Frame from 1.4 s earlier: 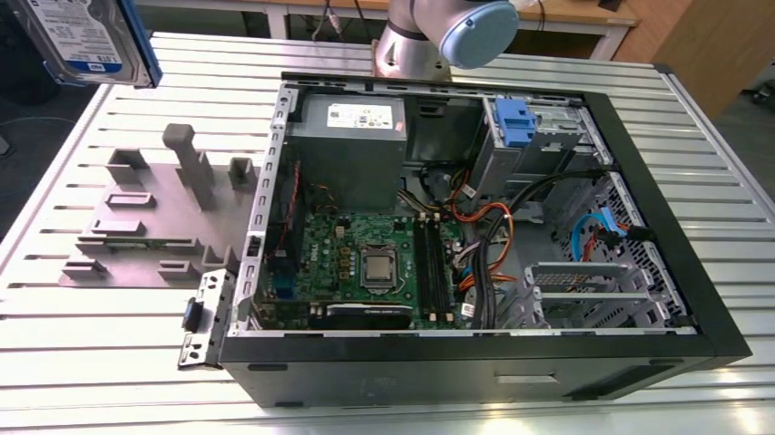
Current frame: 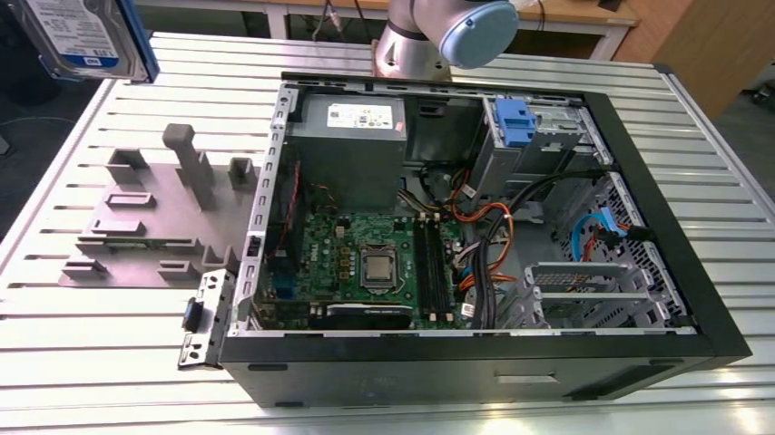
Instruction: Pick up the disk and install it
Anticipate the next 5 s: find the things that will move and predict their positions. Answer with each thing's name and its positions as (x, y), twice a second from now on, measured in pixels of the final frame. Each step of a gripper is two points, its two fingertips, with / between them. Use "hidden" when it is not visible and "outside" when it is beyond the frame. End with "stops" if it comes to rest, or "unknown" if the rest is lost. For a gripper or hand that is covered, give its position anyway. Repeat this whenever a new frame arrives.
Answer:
hard disk in blue caddy: (80, 12) (79, 11) (77, 10) (76, 9) (75, 9) (73, 7) (71, 5) (68, 3) (66, 2) stops

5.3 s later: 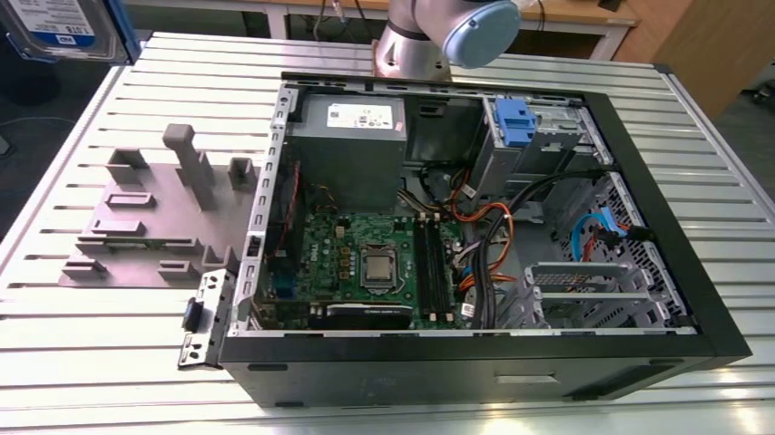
hard disk in blue caddy: (59, 2) (56, 4) (54, 5) (54, 5) (54, 5) (57, 5) (61, 6) (58, 8) (59, 10) (68, 12) (83, 13)

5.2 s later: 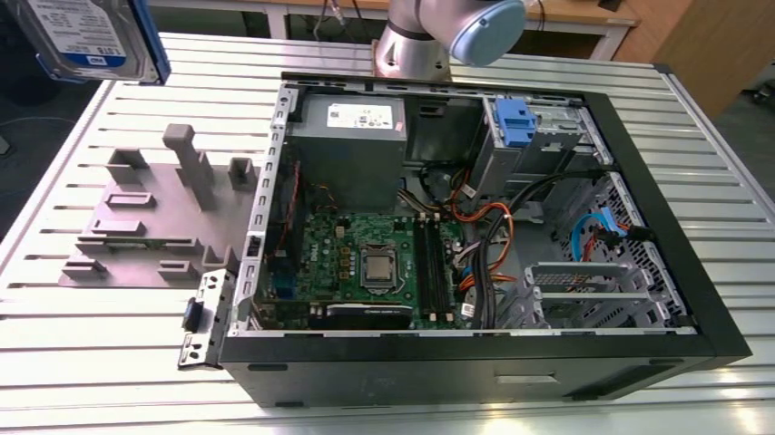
hard disk in blue caddy: (88, 13) (93, 14) (94, 16) (91, 19) (88, 23) (98, 24) (108, 25) (118, 26) (128, 27) (136, 28) (145, 29)

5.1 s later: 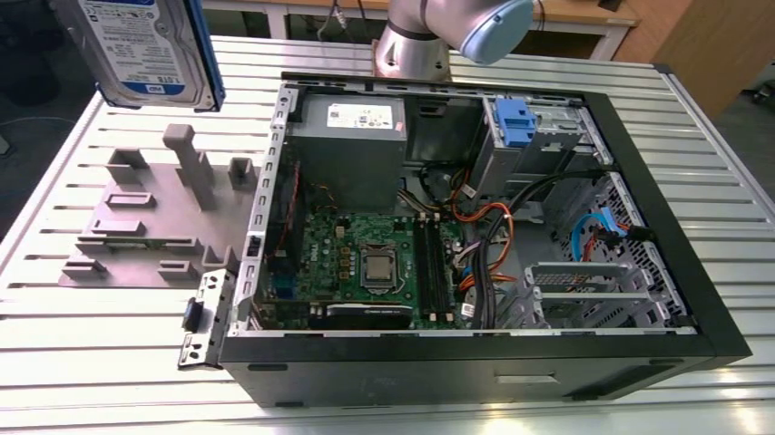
hard disk in blue caddy: (147, 29) (155, 30) (163, 31) (171, 32) (177, 32) (184, 33) (190, 34) (198, 34) (208, 35) (216, 36) (221, 37)
gripper: outside outside outside outside outside outside outside outside/(132, 1) outside/(143, 2) outside/(158, 4) outside/(163, 5)

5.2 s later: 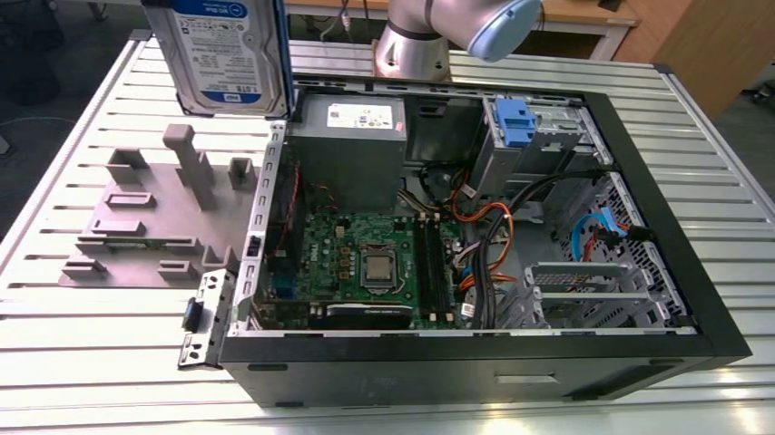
hard disk in blue caddy: (223, 37) (225, 40) (228, 44) (232, 47) (241, 49) (247, 51) (251, 53) (254, 56) (258, 58) (263, 62) (267, 65)
gripper: outside/(164, 6) outside/(166, 9) outside/(168, 13) outside/(174, 16) (195, 0)/(185, 17) (202, 1)/(192, 18) (206, 4)/(196, 21) (210, 8)/(200, 25) (213, 12)/(204, 29) (218, 15)/(209, 32) (222, 17)/(214, 35)

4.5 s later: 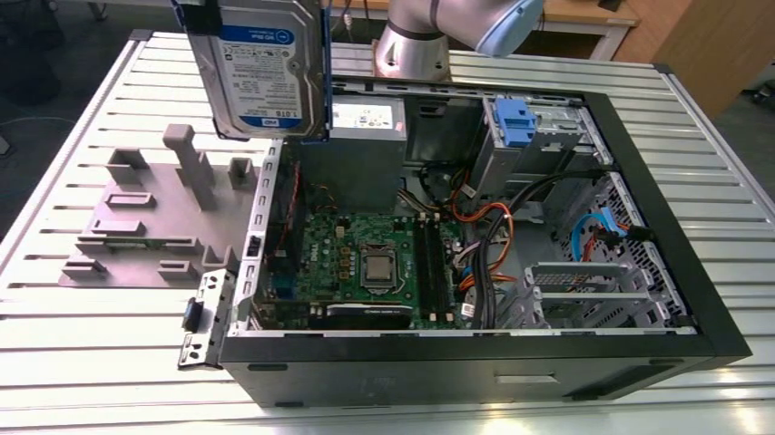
hard disk in blue caddy: (263, 62) (267, 65) (274, 67) (283, 69) (292, 71) (301, 72) (312, 74) (326, 75) (341, 76) (356, 77) (367, 79)
gripper: (218, 15)/(209, 32) (222, 17)/(214, 35) (228, 20)/(219, 38) (234, 23)/(226, 41) (245, 25)/(237, 43) (256, 27)/(249, 45) (269, 28)/(263, 46) (284, 29)/(279, 47) (300, 30)/(296, 49) (316, 32)/(312, 51) (329, 34)/(326, 52)

